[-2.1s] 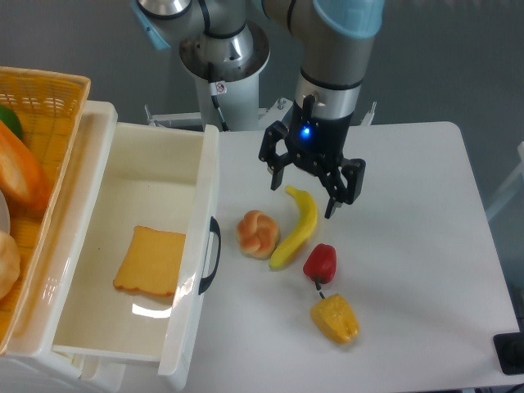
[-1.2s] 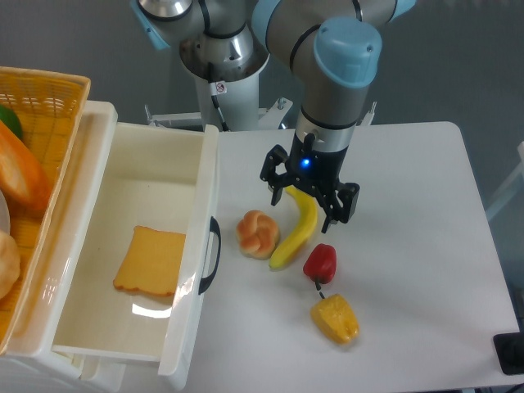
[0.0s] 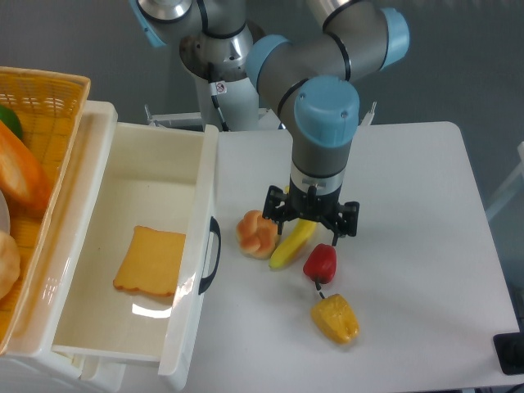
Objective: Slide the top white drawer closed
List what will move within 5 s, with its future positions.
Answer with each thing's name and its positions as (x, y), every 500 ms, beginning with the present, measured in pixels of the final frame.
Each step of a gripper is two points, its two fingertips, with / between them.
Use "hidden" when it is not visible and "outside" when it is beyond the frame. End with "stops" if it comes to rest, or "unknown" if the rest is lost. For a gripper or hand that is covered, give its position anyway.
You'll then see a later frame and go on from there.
white drawer with black handle: (138, 251) (138, 251) (138, 251) (138, 251) (138, 251) (130, 251) (120, 250) (105, 248) (91, 246) (84, 245) (79, 244)
slice of toast: (151, 261) (151, 261) (151, 261) (151, 261) (151, 261) (142, 261) (131, 260) (115, 258) (101, 257) (93, 257) (88, 257)
gripper: (331, 240)/(282, 230) (315, 270)/(268, 257) (298, 283)/(251, 270) (287, 287)/(240, 274) (280, 289)/(234, 275) (273, 291)/(226, 275) (262, 292)/(215, 275) (244, 291)/(197, 272) (227, 289)/(180, 269) (214, 290)/(168, 267) (207, 289)/(161, 265)

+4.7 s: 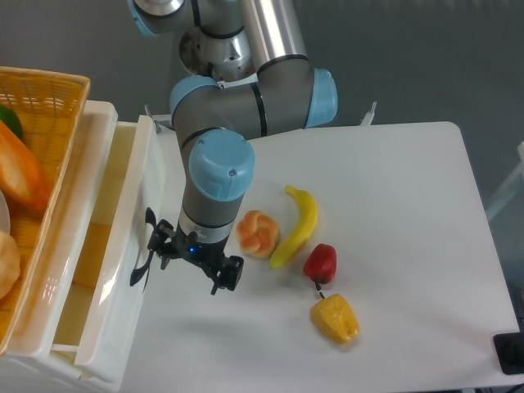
white drawer with black handle: (81, 245) (77, 244) (74, 243) (69, 242) (66, 242) stops
gripper: (213, 289)/(166, 266) (205, 289)/(159, 265) (203, 288)/(157, 264) (195, 287)/(150, 262) (192, 287)/(147, 262) (189, 286)/(143, 261) (187, 287)/(141, 261) (197, 288)/(151, 263) (261, 276)/(212, 254) (325, 236)/(277, 215) (374, 187)/(328, 165)

